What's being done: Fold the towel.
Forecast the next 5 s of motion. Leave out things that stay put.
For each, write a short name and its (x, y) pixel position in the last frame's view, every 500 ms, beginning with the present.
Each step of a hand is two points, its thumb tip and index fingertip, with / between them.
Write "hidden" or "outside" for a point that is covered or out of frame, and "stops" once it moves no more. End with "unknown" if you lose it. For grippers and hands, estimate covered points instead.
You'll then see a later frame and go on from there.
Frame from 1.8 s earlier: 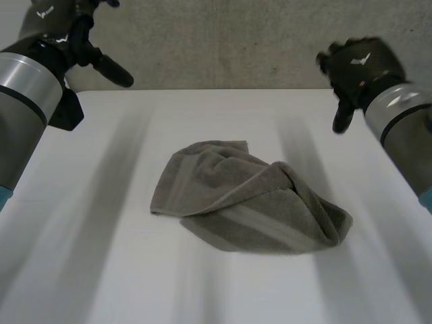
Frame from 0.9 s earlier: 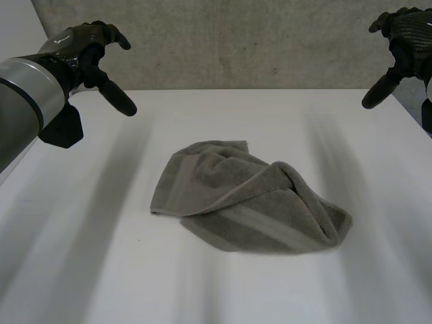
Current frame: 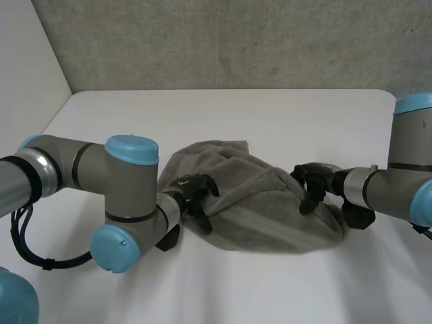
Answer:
gray towel: (250, 198) (252, 200) (253, 200) (243, 172) (227, 130) (219, 130) (214, 158) (209, 187) (212, 136) (214, 86) (216, 35)
left robot hand: (208, 232)/(217, 195) (207, 213)/(212, 186) (218, 223)/(225, 188) (207, 190)/(214, 159) (185, 137)/(192, 115) (170, 131)/(175, 113) (157, 155)/(161, 140) (145, 180)/(146, 167) outside outside outside
right robot hand: (303, 211)/(292, 178) (308, 218)/(296, 179) (315, 220)/(297, 180) (310, 175)/(293, 143) (301, 110)/(287, 89) (296, 112)/(283, 94) (294, 158)/(280, 139) (292, 205)/(277, 184) outside outside outside

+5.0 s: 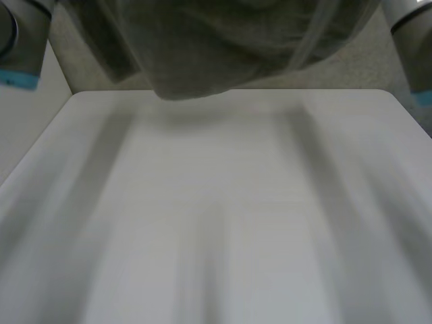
gray towel: (216, 35) (219, 97) (221, 148) (221, 151) (227, 155) (229, 158) (229, 158) (229, 158) (229, 159) (231, 154) (233, 149)
left robot hand: outside outside (134, 176)/(138, 158) (152, 185)/(156, 167) (152, 172)/(155, 152) (149, 173)/(151, 157) (154, 182)/(155, 167) (160, 182)/(161, 167) (163, 177)/(164, 162) (145, 153)/(146, 141) (120, 125)/(123, 115)
right robot hand: outside outside (309, 175)/(297, 165) (311, 171)/(299, 162) (327, 180)/(317, 170) (333, 183)/(323, 174) (331, 187)/(321, 177) (331, 190)/(321, 180) (331, 191)/(321, 181) (335, 161)/(325, 151) (341, 124)/(329, 113)

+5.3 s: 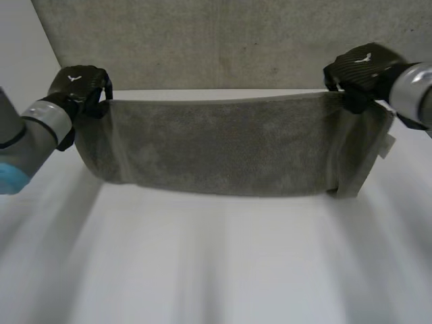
gray towel: (234, 146) (222, 87) (218, 133) (225, 144) (229, 149) (230, 148) (228, 138) (229, 152) (227, 160) (226, 165) (224, 168)
left robot hand: (106, 108)/(109, 99) (103, 70)/(108, 57) (123, 143)/(126, 133) (125, 165)/(127, 154) (124, 166)/(127, 152) (120, 163)/(124, 145) (110, 149)/(112, 138) (79, 136)/(84, 126) (84, 134)/(91, 113) (101, 134)/(110, 100) (115, 143)/(126, 97)
right robot hand: (344, 101)/(332, 90) (325, 59)/(313, 40) (307, 144)/(297, 132) (320, 175)/(308, 161) (331, 191)/(317, 173) (336, 189)/(322, 174) (343, 169)/(333, 158) (369, 161)/(360, 152) (365, 153)/(353, 132) (351, 143)/(337, 107) (342, 145)/(326, 99)

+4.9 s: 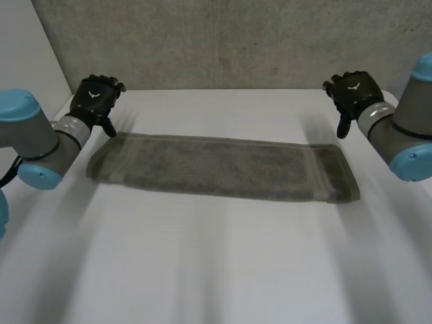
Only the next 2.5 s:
gray towel: (224, 168) (224, 168) (231, 169) (254, 171) (248, 172) (231, 176)
left robot hand: (113, 135)/(124, 90) (123, 173)/(134, 125) (127, 191)/(138, 141) (127, 194)/(137, 145) (128, 194)/(138, 144) (139, 195)/(152, 145)
right robot hand: (341, 136)/(325, 87) (346, 184)/(330, 144) (360, 195)/(350, 173) (372, 166)/(362, 147) (271, 117)/(256, 90) (277, 164)/(257, 134)

